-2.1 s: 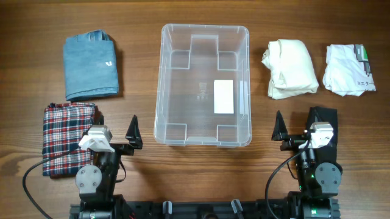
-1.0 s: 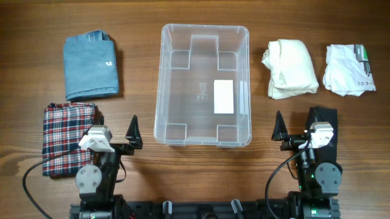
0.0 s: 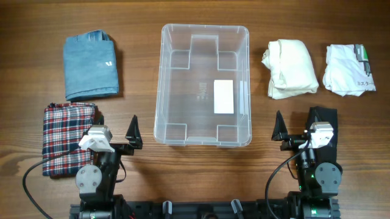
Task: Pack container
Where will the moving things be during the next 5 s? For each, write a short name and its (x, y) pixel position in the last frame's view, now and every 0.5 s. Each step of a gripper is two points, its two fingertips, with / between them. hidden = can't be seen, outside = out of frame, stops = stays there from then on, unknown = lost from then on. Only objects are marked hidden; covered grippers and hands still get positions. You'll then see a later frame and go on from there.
robot's right gripper: (276, 112)/(310, 110) (276, 112)/(310, 110) (276, 112)/(310, 110) (283, 107)/(319, 105) (283, 115)/(327, 104) (299, 40)/(347, 23) (313, 35)/(337, 28) (300, 57)/(320, 56) (302, 62)/(325, 60) (286, 70)/(307, 68) (286, 70)/(307, 66)

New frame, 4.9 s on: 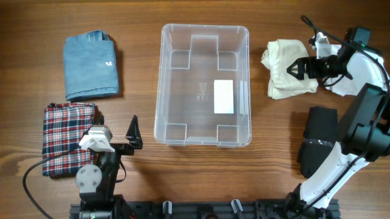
cream folded garment: (291, 69) (285, 70) (279, 72) (274, 72) (274, 72) (279, 70) (285, 67) (283, 60) (251, 38) (210, 47) (190, 61)
robot's right gripper: (286, 71)/(307, 67) (285, 71)/(307, 66) (278, 72)/(293, 70) (276, 69)/(293, 71) (277, 70)/(295, 70) (266, 72)/(277, 70) (272, 69)/(275, 70) (304, 61)/(307, 64) (285, 24)/(290, 27) (208, 46)/(213, 47) (193, 61)/(199, 62)

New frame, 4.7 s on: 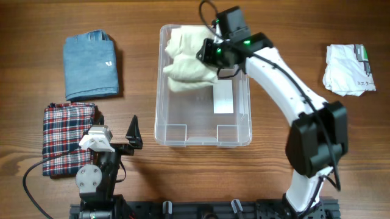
cream folded garment: (191, 59) (190, 63) (190, 67) (191, 69) stops
black rolled garment with tape: (319, 142) (319, 142) (319, 142) (319, 142) (319, 142) (319, 142) (319, 142) (318, 133) (303, 107) (275, 82) (278, 79)
robot's right gripper: (197, 58)/(202, 59) (194, 63)/(199, 65) (191, 62)/(205, 65) (197, 43)/(225, 46) (317, 35)/(345, 57) (331, 99)/(345, 130) (320, 117)/(325, 146) (318, 116)/(321, 144) (306, 82)/(309, 108) (279, 58)/(279, 84) (278, 46)/(307, 50)

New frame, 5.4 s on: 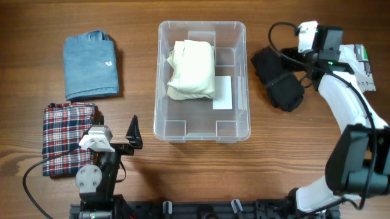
black rolled garment with tape: (278, 80) (277, 81) (276, 83) (274, 84) (272, 85) (283, 79) (287, 77) (289, 76) (290, 76) (287, 75) (285, 69)
robot's right gripper: (278, 57)/(307, 51) (268, 73)/(293, 64) (265, 76)/(290, 71) (262, 83)/(285, 83) (267, 83)/(277, 83) (287, 74)/(295, 81) (305, 45)/(313, 52) (293, 67)/(318, 75) (283, 78)/(306, 81) (277, 79)/(295, 81) (280, 74)/(289, 77)

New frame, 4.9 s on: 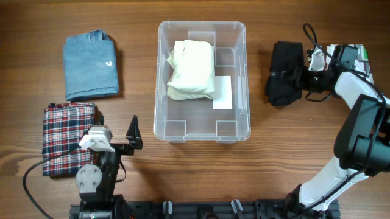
black rolled garment with tape: (285, 74) (272, 56) (240, 46) (221, 53) (221, 57) (223, 61) (224, 63) (223, 64) (223, 66) (222, 67) (222, 69)
robot's right gripper: (280, 76)/(289, 79) (289, 46)/(295, 48) (237, 48)/(247, 49) (217, 52)/(230, 55) (213, 54)/(229, 59) (219, 39)/(242, 43) (223, 35)/(231, 35) (220, 48)/(224, 48) (220, 58)/(224, 58) (219, 58)/(223, 58) (216, 81)/(220, 80)

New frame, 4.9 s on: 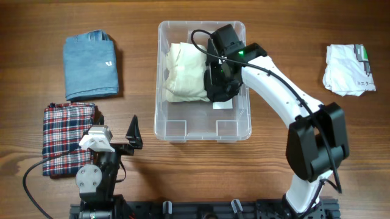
robot's right gripper: (216, 78)/(221, 78) (217, 79)/(220, 79) (213, 54)/(218, 54) (210, 57)/(214, 57) (213, 52)/(223, 52) (304, 16)/(334, 29) (366, 46)/(366, 46) (352, 61)/(353, 61) (349, 65)/(350, 65) (343, 74)/(344, 74) (342, 75)/(343, 76)

